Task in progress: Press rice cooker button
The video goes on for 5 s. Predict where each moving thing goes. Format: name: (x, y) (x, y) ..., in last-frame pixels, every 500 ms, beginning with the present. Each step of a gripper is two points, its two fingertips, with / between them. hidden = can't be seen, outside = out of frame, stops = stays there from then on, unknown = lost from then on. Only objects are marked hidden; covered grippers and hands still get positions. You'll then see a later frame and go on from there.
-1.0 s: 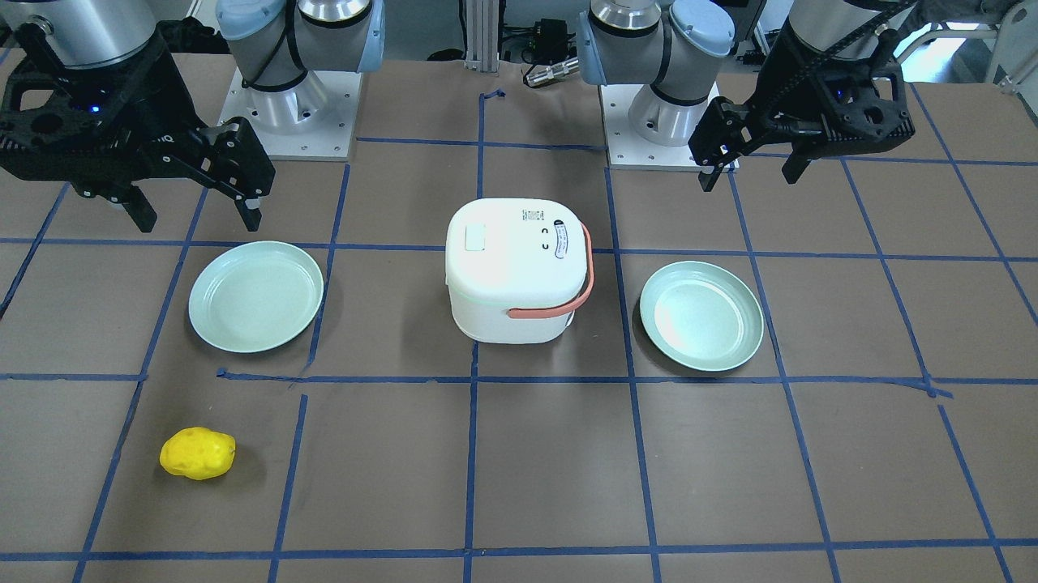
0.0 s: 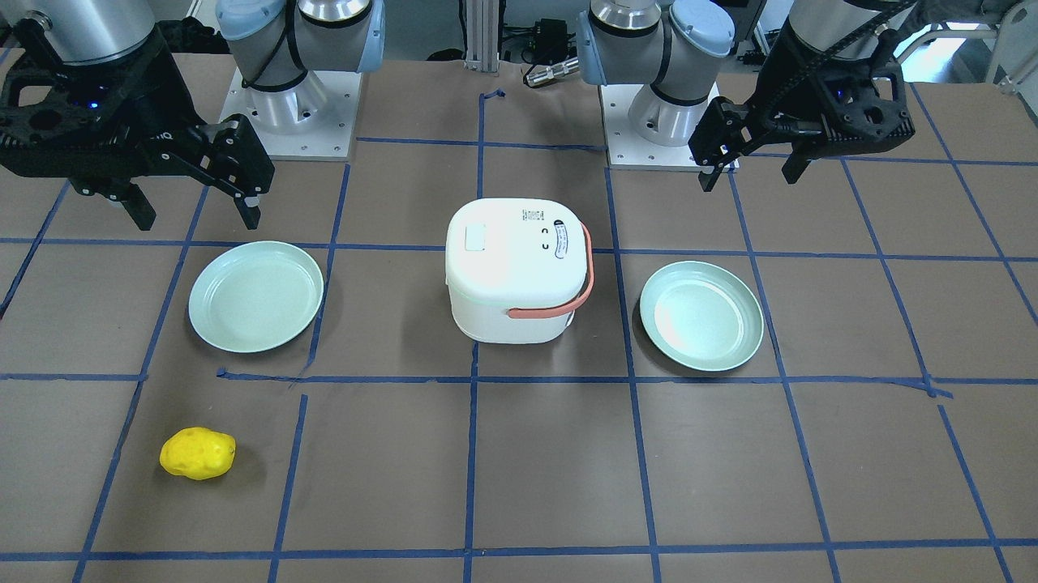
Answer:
robot's right gripper: (250, 224)/(153, 223) (250, 224)/(153, 223) (251, 225)/(158, 224) (280, 224)/(216, 223) (354, 222)/(320, 220) (423, 220)/(417, 219) (458, 231)/(458, 231) (471, 236)/(471, 236) stops

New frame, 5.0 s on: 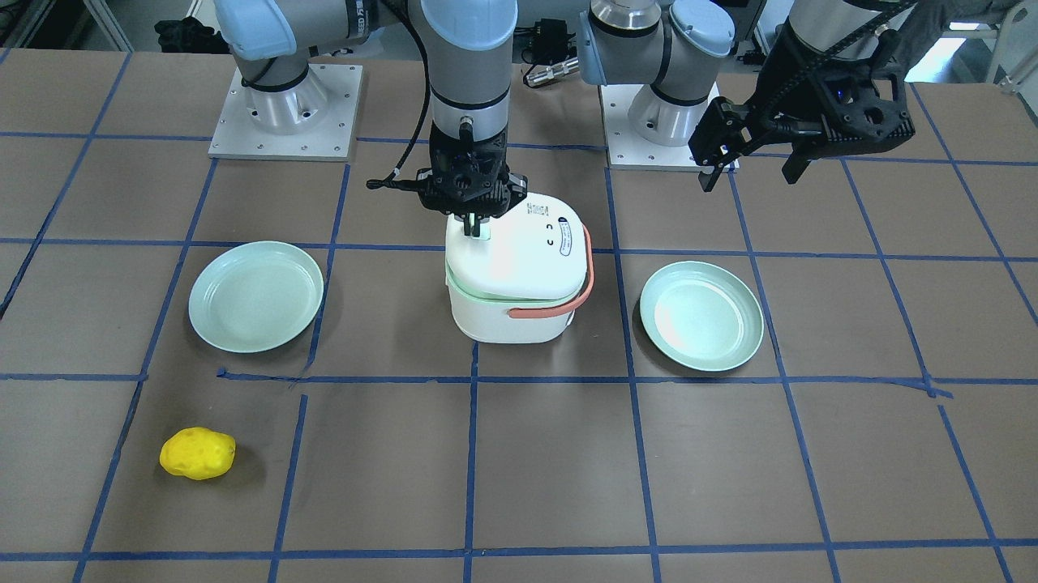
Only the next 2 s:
white rice cooker lid: (516, 246) (552, 220) (572, 207) (578, 206) (585, 206)
robot's right gripper: (469, 233)/(468, 233) (469, 214)/(432, 211) (381, 232)/(296, 227) (288, 237)/(196, 232) (255, 232)/(159, 230)

